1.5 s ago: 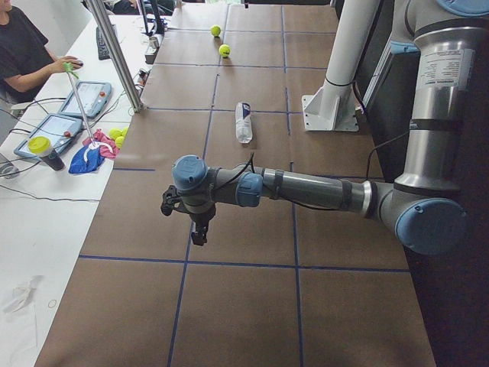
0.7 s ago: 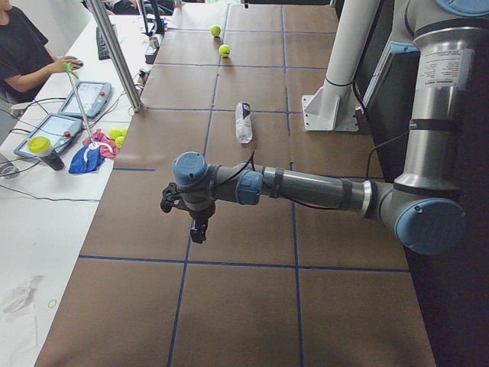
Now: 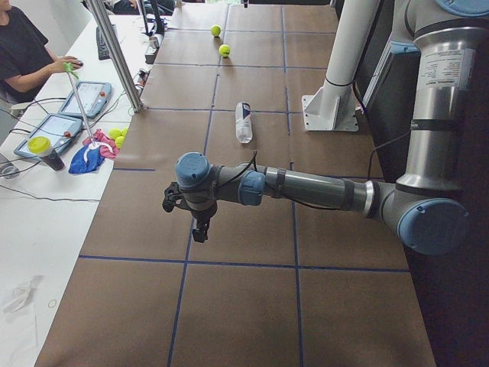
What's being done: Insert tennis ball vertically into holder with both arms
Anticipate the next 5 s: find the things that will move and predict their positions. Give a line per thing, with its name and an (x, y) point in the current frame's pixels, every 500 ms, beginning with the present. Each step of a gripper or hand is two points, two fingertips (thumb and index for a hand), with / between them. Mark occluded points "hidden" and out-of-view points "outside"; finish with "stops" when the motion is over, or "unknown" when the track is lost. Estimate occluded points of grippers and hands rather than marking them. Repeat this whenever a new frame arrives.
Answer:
person's hand: (76, 60)/(83, 63) outside outside outside outside outside outside outside outside (20, 12)/(22, 2) outside
robot's left gripper: (205, 237)/(213, 212) (198, 213)/(209, 191) (203, 167)/(219, 151) (221, 120)/(239, 109) (229, 101)/(247, 95) (231, 99)/(248, 97) (232, 103)/(250, 103) (233, 107)/(250, 108) (235, 110)/(252, 112) (235, 113)/(252, 115) (234, 114)/(250, 116)

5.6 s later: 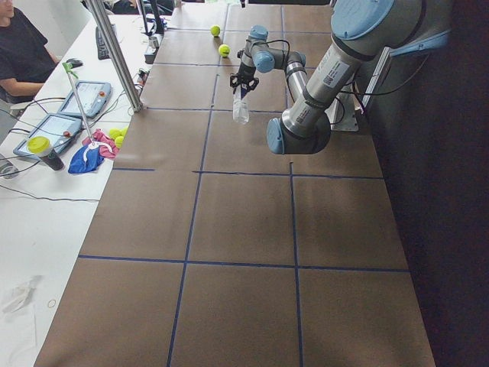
clear tennis ball can: (241, 104) (237, 96) (233, 89) (229, 81) (233, 84) (236, 87) (236, 88) (240, 87) (244, 87) stops
robot's left gripper: (235, 94)/(245, 96) (228, 67)/(236, 66) (220, 63)/(228, 59) (219, 72)/(227, 67) (225, 78)/(233, 72) (227, 80)/(236, 72) (226, 80)/(235, 73) (230, 77)/(239, 71) (236, 78)/(244, 73) stops
robot's right gripper: (245, 7)/(244, 0) (244, 7)/(242, 2) (239, 11)/(237, 6) (233, 12)/(231, 8) (231, 13)/(229, 9) (230, 13)/(228, 9) (229, 13)/(226, 8) (227, 18)/(222, 13) (227, 29)/(221, 22) (226, 39)/(221, 32) (227, 48)/(222, 40)

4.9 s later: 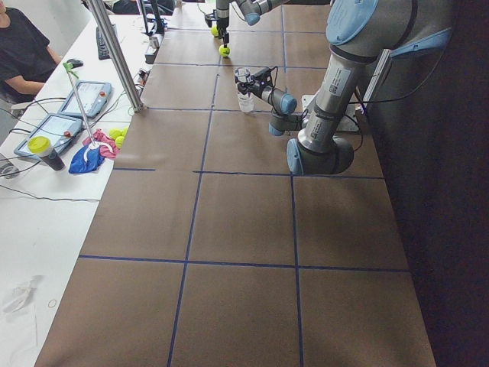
yellow tennis ball: (224, 50) (223, 50) (223, 50) (224, 49) (228, 48) (234, 49) (241, 60) (243, 70) (246, 81) (248, 95) (250, 106)
robot's right gripper: (226, 47)/(222, 38) (229, 53)/(224, 45) (228, 54)/(224, 48) (226, 51)/(223, 46) (227, 43)/(226, 40) (235, 51)/(235, 48) (244, 62)/(243, 59) (248, 66)/(246, 62) (248, 66)/(246, 61) (232, 51)/(231, 45) (219, 33)/(216, 25)

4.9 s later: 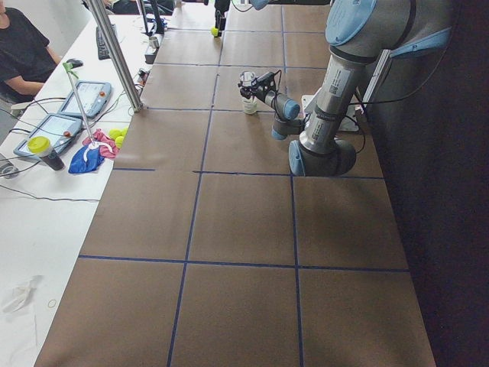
yellow tennis ball: (215, 31) (215, 31) (215, 31) (215, 31) (214, 29) (211, 23) (218, 26) (231, 36) (239, 49) (245, 61) (246, 71)
robot's right gripper: (220, 35)/(218, 28) (213, 26)/(210, 19) (215, 27)/(211, 20) (219, 30)/(214, 23) (221, 34)/(215, 26) (216, 31)/(211, 26) (220, 22)/(216, 17) (235, 42)/(233, 38) (247, 59)/(245, 56) (247, 64)/(245, 61) (247, 65)/(245, 61)

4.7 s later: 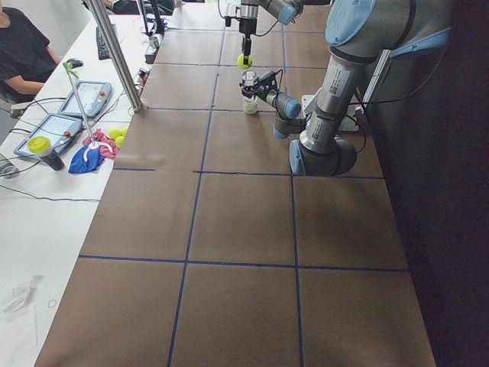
yellow tennis ball: (244, 61) (248, 81) (251, 94) (251, 94) (251, 94) hidden hidden (251, 94) stops
robot's left gripper: (240, 84)/(253, 76) (241, 84)/(253, 76) (240, 84)/(253, 76) (241, 73)/(255, 64) (240, 50)/(255, 41) (216, 60)/(229, 50) (192, 108)/(204, 94) (178, 159)/(188, 142) (178, 202)/(189, 182) (185, 226)/(193, 204) (194, 234)/(196, 208)
robot's right gripper: (246, 64)/(245, 61) (248, 66)/(246, 61) (247, 65)/(245, 60) (234, 53)/(233, 49) (224, 41)/(223, 36) (220, 31)/(219, 25) (219, 20)/(218, 13) (217, 6)/outside (219, 2)/outside (223, 2)/outside (226, 4)/outside

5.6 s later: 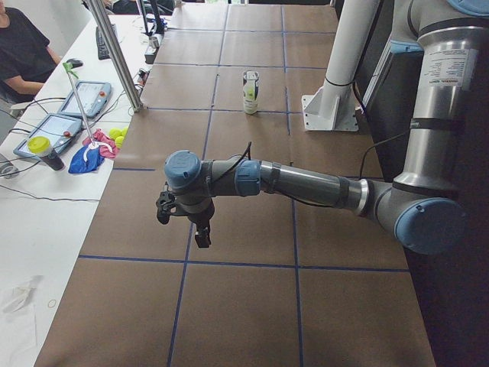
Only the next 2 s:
robot's left gripper: (208, 242)/(210, 216) (214, 246)/(216, 220) (222, 253)/(223, 227) stops
robot's right gripper: (232, 2)/outside (239, 3)/outside (240, 3)/outside (243, 3)/outside (245, 3)/outside

